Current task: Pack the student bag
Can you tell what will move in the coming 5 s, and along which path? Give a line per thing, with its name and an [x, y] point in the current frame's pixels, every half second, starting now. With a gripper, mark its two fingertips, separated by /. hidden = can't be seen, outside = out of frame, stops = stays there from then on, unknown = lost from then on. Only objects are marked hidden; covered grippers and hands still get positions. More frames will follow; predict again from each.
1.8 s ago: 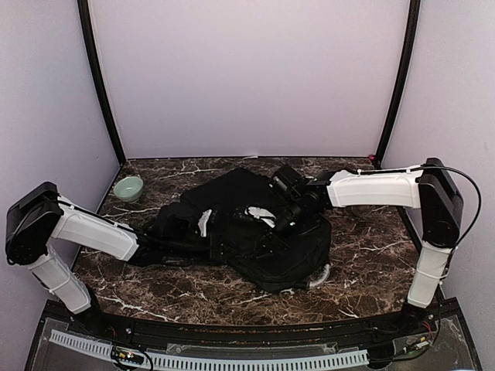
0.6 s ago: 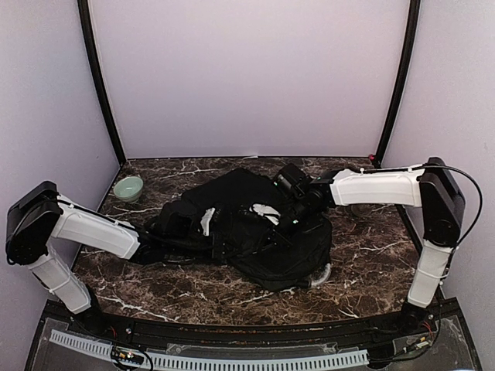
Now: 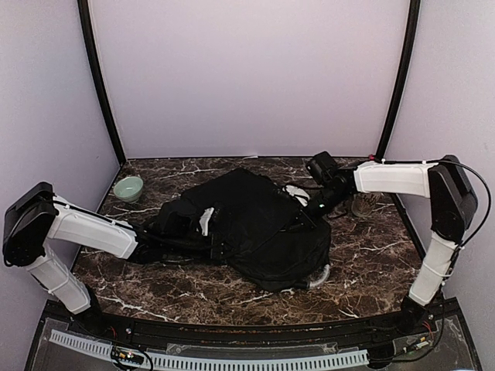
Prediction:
left gripper: [234, 251]/[234, 247] [234, 252]/[234, 248] [234, 253]/[234, 249] [233, 261]/[234, 256] [234, 267]/[237, 262] [242, 265]/[246, 259] [234, 264]/[239, 258] [255, 258]/[258, 252] [272, 259]/[276, 252] [276, 255]/[280, 247] [288, 238]/[293, 227]
right gripper: [289, 229]/[287, 226] [309, 219]/[307, 216] [330, 210]/[327, 206] [317, 209]/[315, 205] [302, 225]/[299, 220] [301, 228]/[297, 223] [306, 221]/[303, 216] [302, 220]/[299, 216] [298, 222]/[295, 218] [297, 222]/[295, 218] [309, 207]/[307, 204]

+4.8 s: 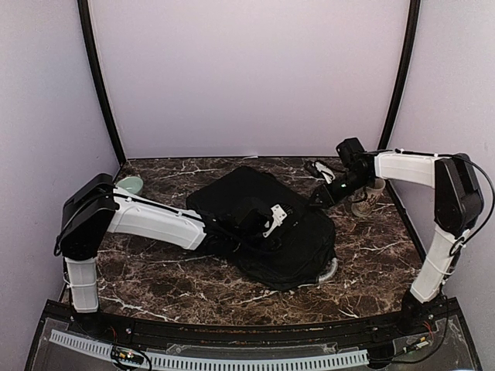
left gripper: [283, 243]/[289, 231] [299, 227]/[302, 219] [306, 220]/[307, 214] [293, 221]/[294, 215] [286, 222]/[287, 216] [285, 222]/[286, 216] [285, 222]/[286, 216] [284, 223]/[285, 217] [284, 223]/[285, 217] [277, 219]/[280, 210] [240, 182]/[245, 171]
right gripper: [309, 207]/[306, 204] [311, 208]/[308, 204] [310, 215]/[307, 211] [300, 221]/[298, 216] [293, 223]/[291, 219] [291, 225]/[290, 222] [291, 225]/[290, 222] [301, 217]/[299, 214] [305, 213]/[304, 210] [315, 195]/[313, 192] [356, 157]/[348, 141]

